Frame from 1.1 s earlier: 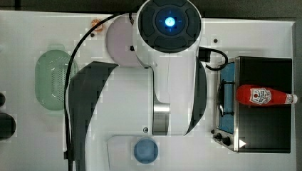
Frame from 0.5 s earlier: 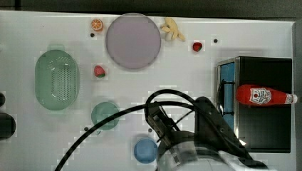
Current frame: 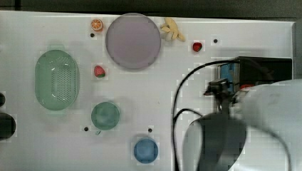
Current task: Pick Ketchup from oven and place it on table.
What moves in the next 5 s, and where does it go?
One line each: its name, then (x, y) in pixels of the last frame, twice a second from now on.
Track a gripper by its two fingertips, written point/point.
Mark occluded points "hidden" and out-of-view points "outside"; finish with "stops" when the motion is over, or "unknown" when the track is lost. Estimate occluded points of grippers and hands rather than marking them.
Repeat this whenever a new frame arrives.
red ketchup bottle: (263, 96) hidden hidden hidden hidden hidden hidden hidden (177, 80) (176, 79) hidden
gripper: (224, 124)/(212, 94) (274, 110)/(272, 80) (259, 108)/(258, 84) (265, 108)/(266, 87) (269, 95)/(270, 76) (243, 90)/(237, 69) (155, 75)/(141, 58) (172, 97)/(163, 83) (169, 109)/(161, 96) (163, 95)/(149, 77) (163, 87)/(145, 65)

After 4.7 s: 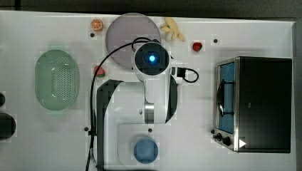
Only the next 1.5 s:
gripper: (160, 88)/(145, 70) (165, 75)/(144, 48) (173, 89)/(152, 61) (175, 90)/(155, 63)

